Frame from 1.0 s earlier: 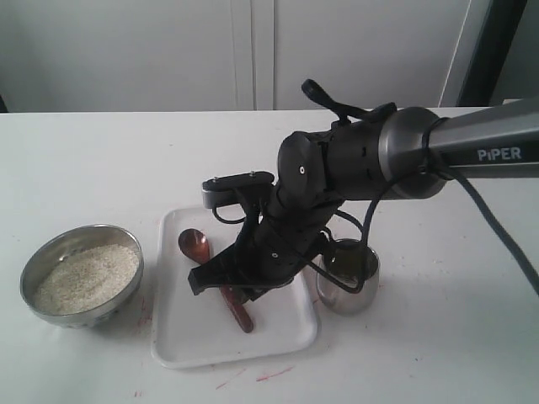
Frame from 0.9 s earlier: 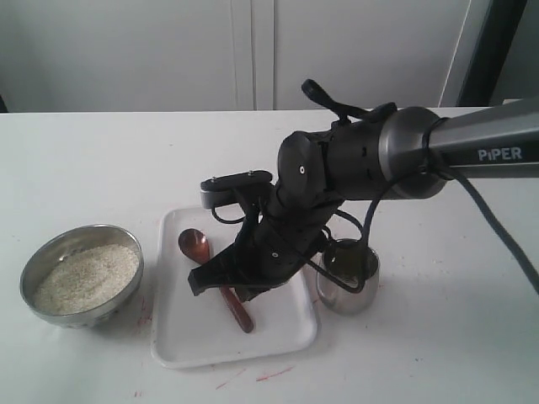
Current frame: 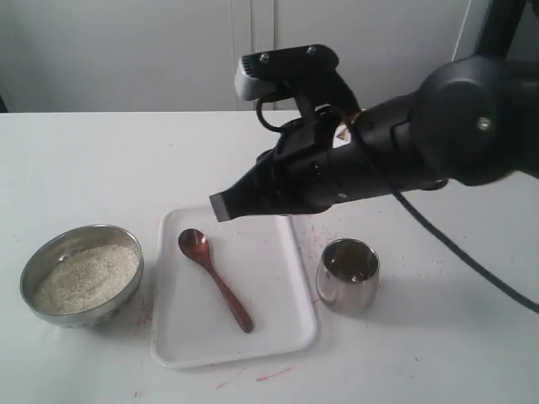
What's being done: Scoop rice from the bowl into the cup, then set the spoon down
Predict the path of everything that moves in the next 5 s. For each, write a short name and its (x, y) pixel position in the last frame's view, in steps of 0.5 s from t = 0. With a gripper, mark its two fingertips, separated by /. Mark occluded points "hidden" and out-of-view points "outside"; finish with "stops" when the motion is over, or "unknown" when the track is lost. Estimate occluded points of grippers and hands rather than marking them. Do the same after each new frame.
robot's right gripper: (252, 190)/(252, 190) (319, 195)/(319, 195) (405, 224)/(406, 224) (450, 259)/(450, 259) (453, 298)/(453, 298) (450, 307)/(450, 307) (445, 321)/(445, 321) (472, 309)/(472, 309) (488, 326)/(488, 326) (479, 341)/(479, 341) (479, 341)/(479, 341)

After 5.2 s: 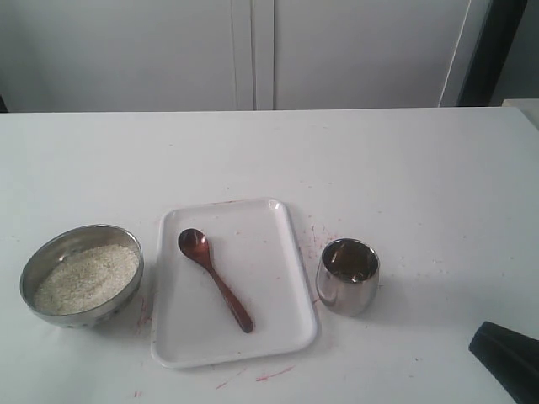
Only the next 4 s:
robot's right gripper: (479, 341)/(479, 341) (484, 335)/(484, 335) (537, 291)/(537, 291) outside outside stops

